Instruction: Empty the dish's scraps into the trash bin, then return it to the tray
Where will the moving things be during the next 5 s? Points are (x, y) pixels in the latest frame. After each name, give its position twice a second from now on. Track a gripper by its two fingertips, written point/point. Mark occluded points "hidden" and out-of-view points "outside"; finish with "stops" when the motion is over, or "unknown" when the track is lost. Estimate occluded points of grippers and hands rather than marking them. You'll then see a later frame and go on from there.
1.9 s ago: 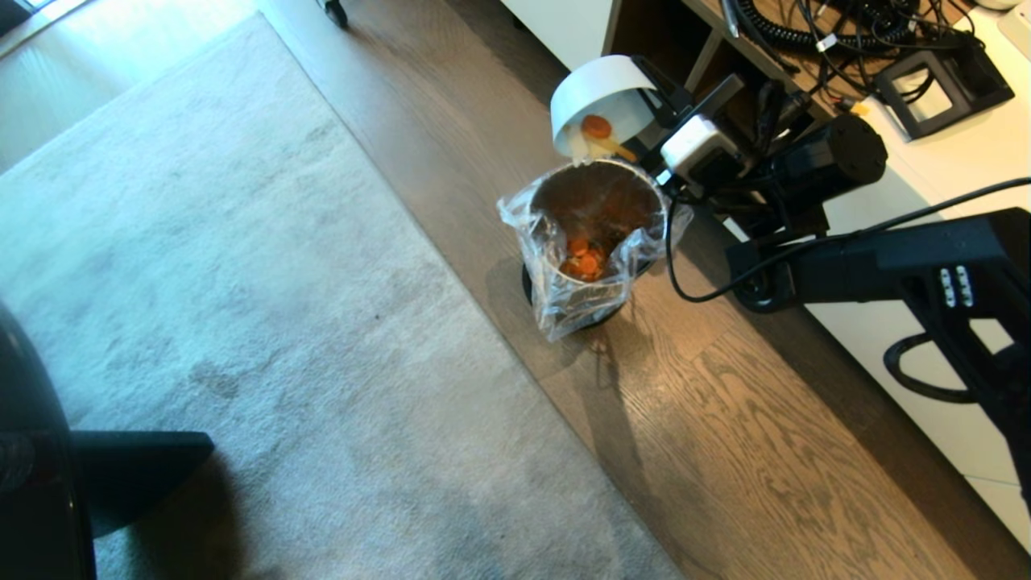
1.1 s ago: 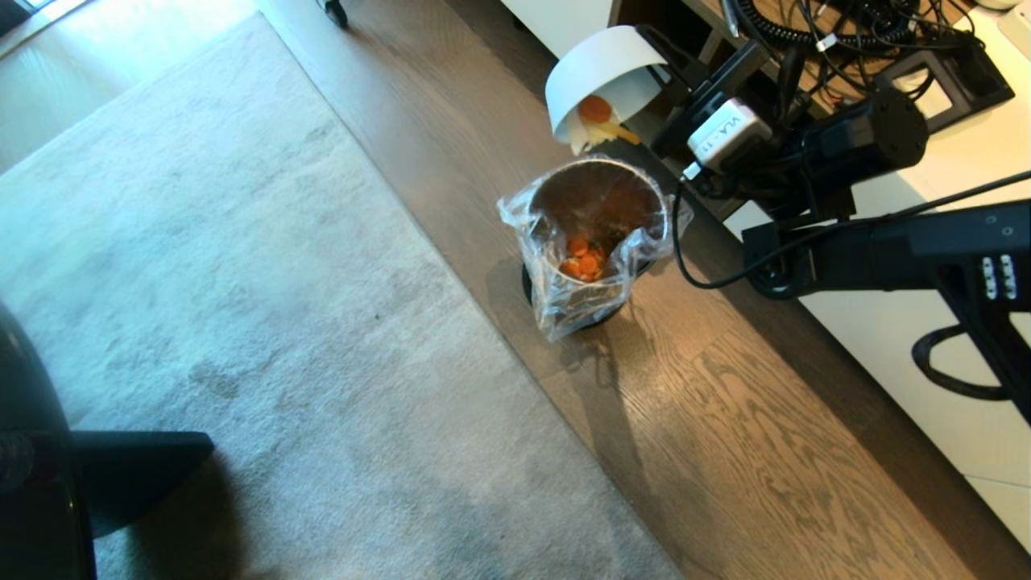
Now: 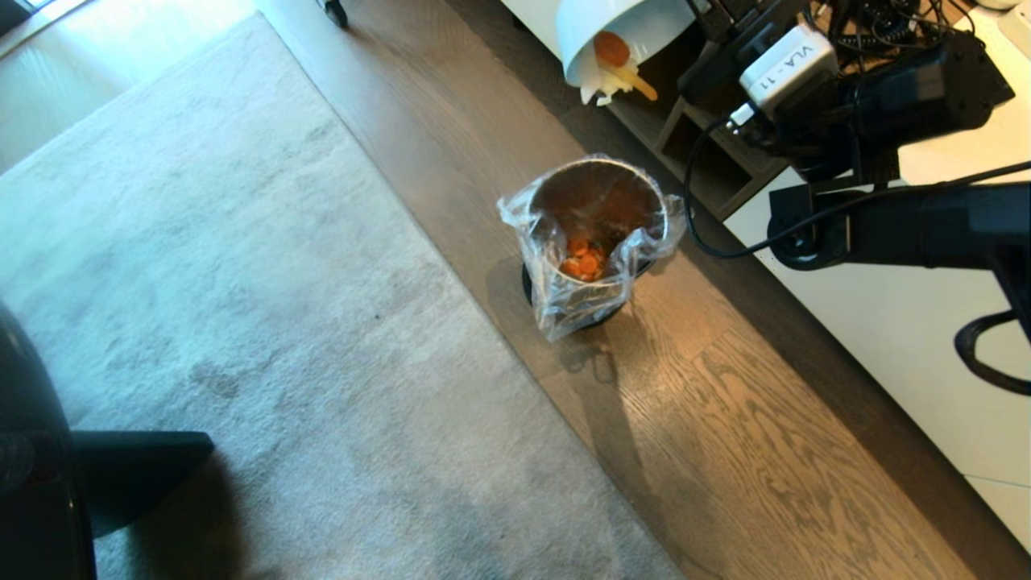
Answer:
light blue bowl: (625, 23) (626, 23) (627, 24) (631, 38) (655, 91) (710, 192) (796, 318) (905, 419) (1018, 516) (988, 561) (989, 575)
orange and pale food scraps: (612, 69) (598, 164) (585, 258) stops
robot's right gripper: outside outside outside outside (679, 34)/(682, 31) (733, 173)/(736, 172) (823, 303)/(826, 303) (950, 382)/(954, 382) outside outside outside

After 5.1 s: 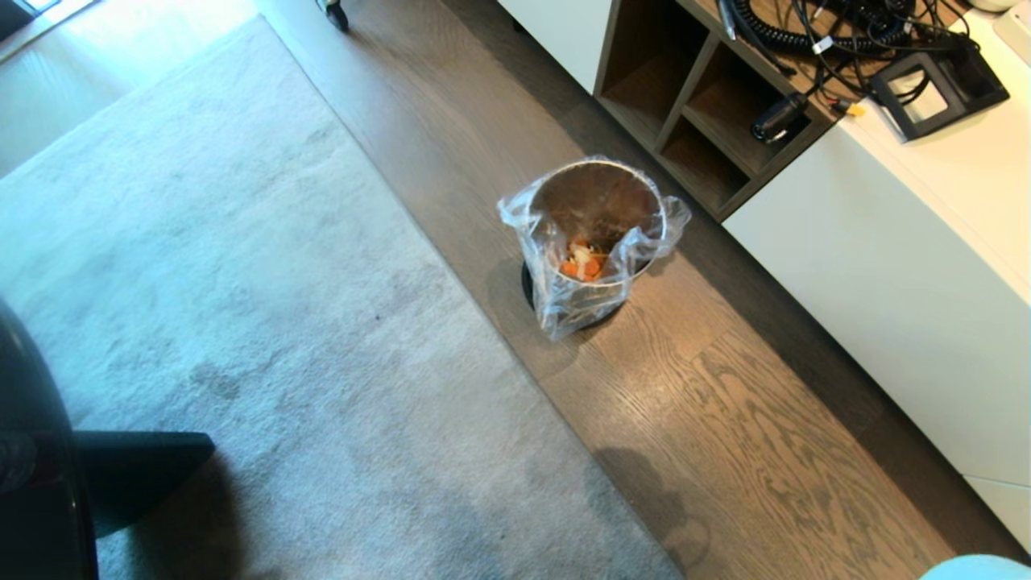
orange and pale food scraps: (585, 258) (585, 258) (585, 258) (585, 258) (585, 258) (584, 255) (580, 227) hidden hidden hidden hidden

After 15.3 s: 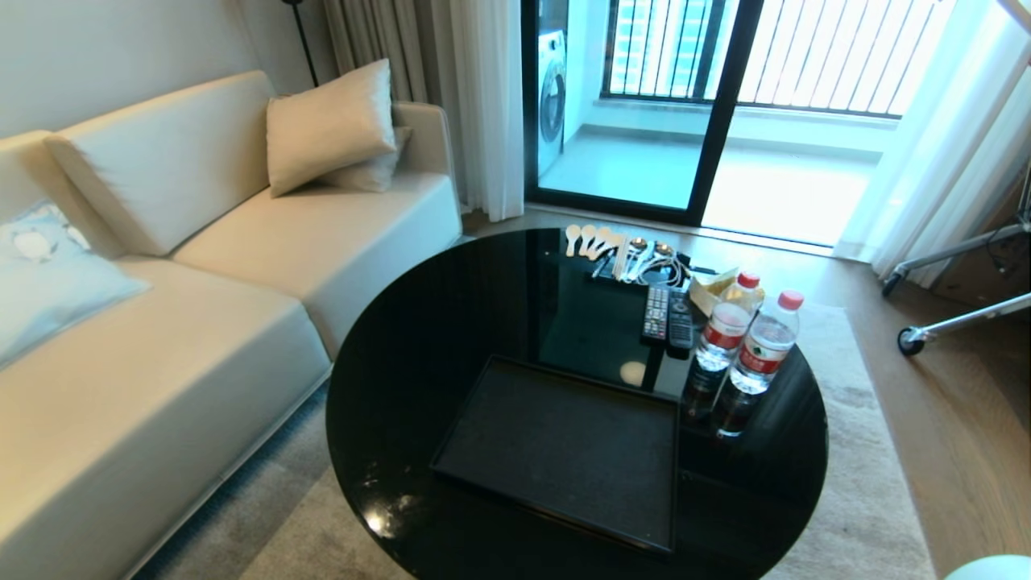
light blue bowl: (999, 577) (999, 577) (999, 577) (999, 577) (999, 577) (999, 577) (999, 577) (1004, 571) (1006, 512) (963, 406) (865, 382)
robot's right gripper: outside outside outside outside outside outside outside outside outside (1001, 364)/(1005, 363) (875, 362)/(879, 361)

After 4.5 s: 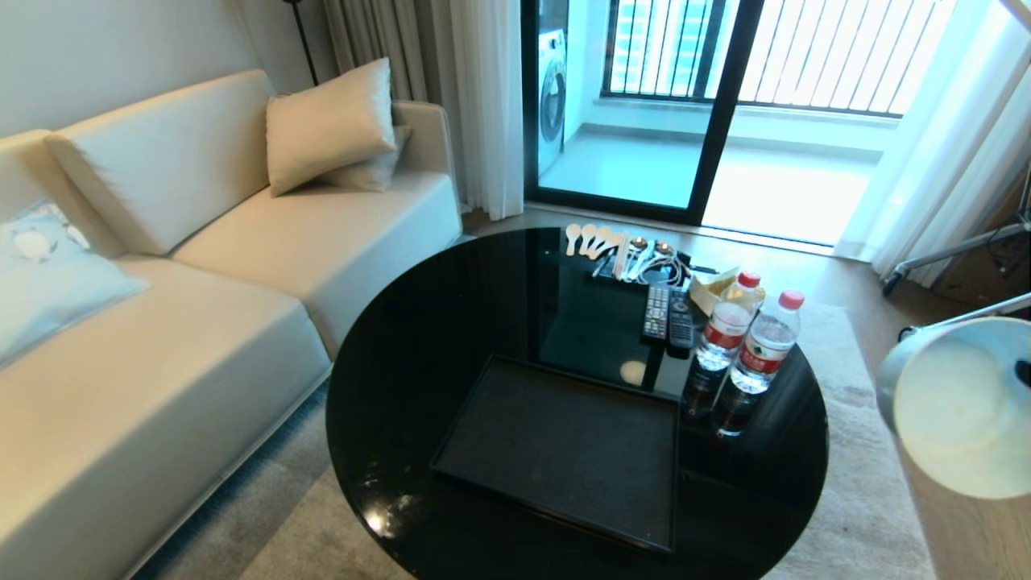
light blue bowl: (970, 408) (871, 383) (775, 375) (683, 390) (591, 404) (577, 419) (578, 422) (582, 424) stops
robot's right gripper: (1008, 366)/(1012, 364) (883, 363)/(886, 362) (799, 352)/(801, 351) (690, 375)/(692, 375) (620, 398)/(622, 398) (607, 413)/(610, 413) (610, 418)/(612, 418) (613, 422)/(615, 422) (616, 425)/(618, 425) (616, 425)/(622, 426) (597, 413)/(636, 417)

